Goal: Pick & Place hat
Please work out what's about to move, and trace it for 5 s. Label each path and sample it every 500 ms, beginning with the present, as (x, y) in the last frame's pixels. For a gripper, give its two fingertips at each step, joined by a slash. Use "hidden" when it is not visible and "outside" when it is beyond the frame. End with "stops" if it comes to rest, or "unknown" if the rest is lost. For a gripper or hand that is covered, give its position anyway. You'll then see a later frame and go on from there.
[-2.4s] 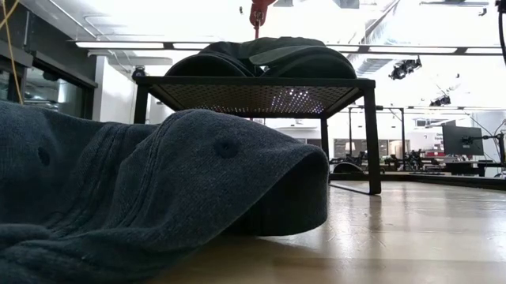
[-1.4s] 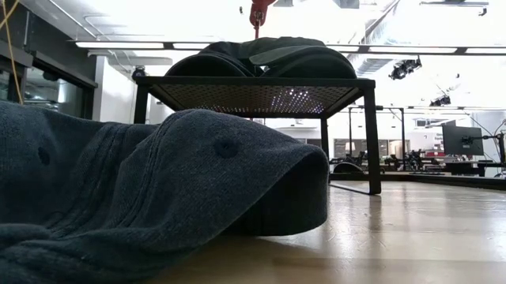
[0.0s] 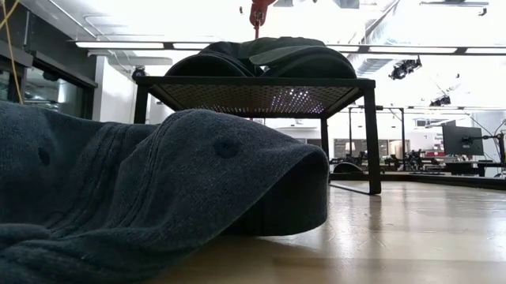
grey-green baseball cap: hidden hidden hidden hidden hidden hidden (305, 5) (302, 20) (296, 26) (290, 33) (290, 41)
robot's right gripper: outside outside outside outside outside outside outside outside outside (281, 4)/(281, 6) (280, 41)/(280, 42)

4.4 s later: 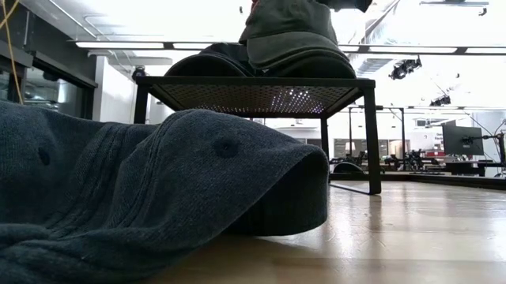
grey-green baseball cap: (290, 32) (290, 40) stops
robot's left gripper: outside outside outside outside outside outside (97, 83)/(93, 78) (47, 149)/(38, 140) outside outside outside
robot's right gripper: outside (280, 36)/(280, 38) (281, 51)/(281, 53) (281, 37)/(279, 48) outside/(295, 2) outside outside outside outside outside outside

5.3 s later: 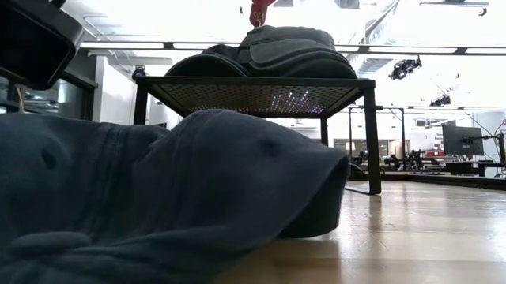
dark blue baseball cap: (158, 197) (154, 174) hidden hidden hidden hidden hidden hidden hidden hidden (335, 8)

